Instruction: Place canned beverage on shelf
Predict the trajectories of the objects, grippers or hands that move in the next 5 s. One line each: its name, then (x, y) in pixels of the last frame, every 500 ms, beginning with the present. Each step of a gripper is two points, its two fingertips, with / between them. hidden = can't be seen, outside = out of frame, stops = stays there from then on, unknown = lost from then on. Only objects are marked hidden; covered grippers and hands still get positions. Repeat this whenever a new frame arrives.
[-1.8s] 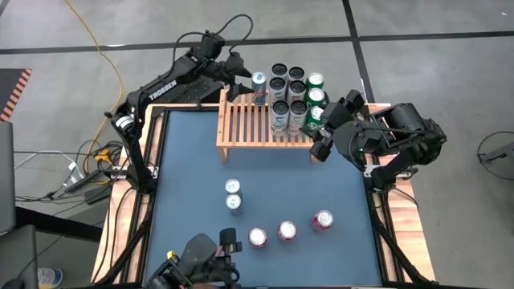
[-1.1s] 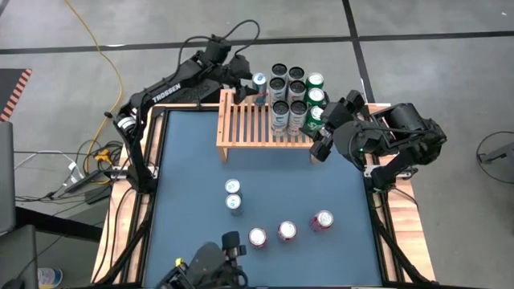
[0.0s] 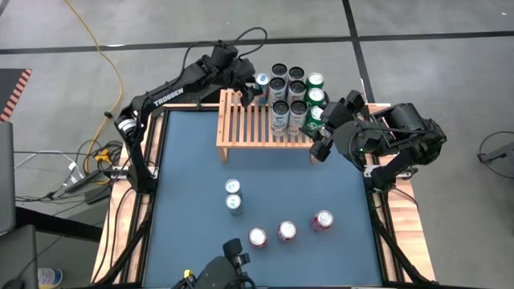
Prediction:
slim blue can: (262, 89) (258, 86) (255, 84) (251, 81) (252, 82) (253, 84) (254, 85) (258, 86) stops
robot's left gripper: (260, 83)/(263, 93) (253, 74)/(258, 83) (252, 74)/(256, 83) (247, 74)/(252, 83) (250, 80)/(256, 89) (250, 78)/(256, 87) (253, 78)/(258, 87) (255, 77)/(259, 86) (256, 80)/(260, 89) stops

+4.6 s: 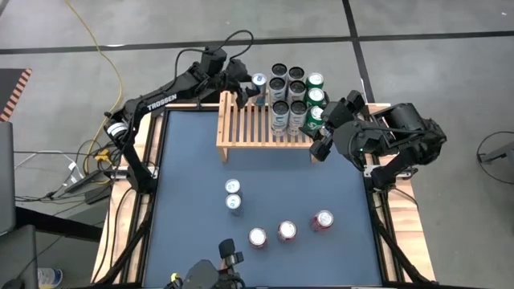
robot's left gripper: (257, 81)/(261, 92) (258, 78)/(262, 89) (253, 76)/(256, 86) (255, 83)/(258, 94) (247, 88)/(251, 99) (247, 68)/(250, 74) (257, 84)/(257, 84) (254, 97)/(254, 97) (268, 101)/(268, 101) (268, 96)/(268, 96) (268, 90)/(268, 90)

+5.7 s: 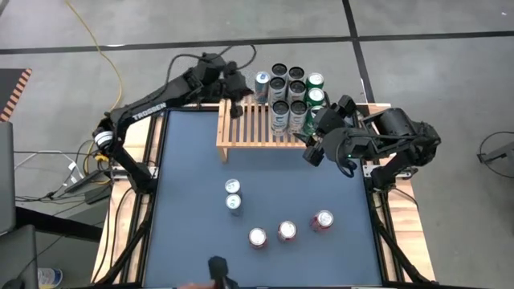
robot's left gripper: (254, 91)/(254, 91) (236, 101)/(236, 101) (224, 132)/(224, 133) (218, 160)/(212, 167) (211, 180)/(207, 185) (217, 165)/(214, 172) (222, 170)/(216, 179) (227, 168)/(218, 183) (233, 176)/(223, 190) (238, 181)/(227, 194) (240, 182)/(230, 194)
robot's right gripper: (299, 131)/(312, 112) (299, 131)/(312, 112) (300, 130)/(312, 109) (308, 130)/(316, 107) (310, 126)/(317, 103) (297, 111)/(305, 91) (295, 114)/(304, 93) stops

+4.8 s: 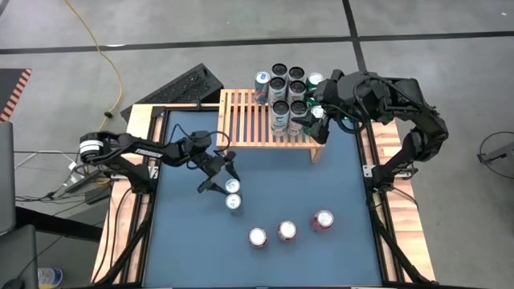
slim blue can: (234, 191) (234, 189) (229, 178) (224, 165) (220, 127) (207, 82) (231, 92) (248, 97) (254, 102) (257, 106) (258, 105)
robot's left gripper: (240, 181)/(230, 194) (238, 183)/(231, 192) (232, 170)/(228, 180) (225, 151)/(223, 161) (217, 112)/(220, 123) (210, 69)/(214, 79) (231, 80)/(229, 89) (250, 82)/(248, 91) (256, 90)/(254, 100) stops

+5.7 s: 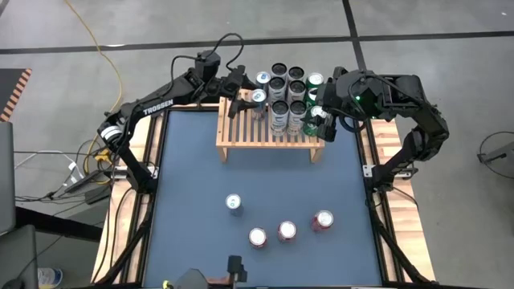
robot's left gripper: (262, 89)/(260, 103) (260, 85)/(260, 99) (257, 86)/(257, 99) (251, 91)/(251, 102) (253, 107)/(253, 113) (255, 107)/(255, 108) (260, 109)/(260, 110) (263, 107)/(263, 108) (259, 110)/(259, 110) (255, 98)/(255, 98) (257, 97)/(257, 97)

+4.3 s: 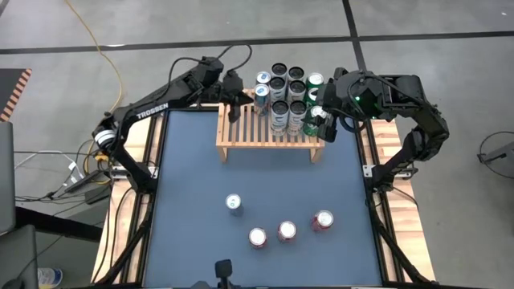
robot's left gripper: (255, 101)/(255, 101) (255, 98)/(255, 98) (255, 99)/(255, 99) (234, 131)/(234, 131) (224, 174)/(222, 175) (202, 155)/(202, 156) (200, 172)/(198, 175) (218, 191)/(212, 203) (231, 193)/(226, 207) stops
robot's right gripper: (304, 117)/(311, 95) (304, 117)/(311, 96) (304, 117)/(311, 96) (304, 117)/(311, 96) (304, 117)/(311, 96) (304, 126)/(306, 103) (302, 127)/(303, 105) (298, 127)/(300, 106) stops

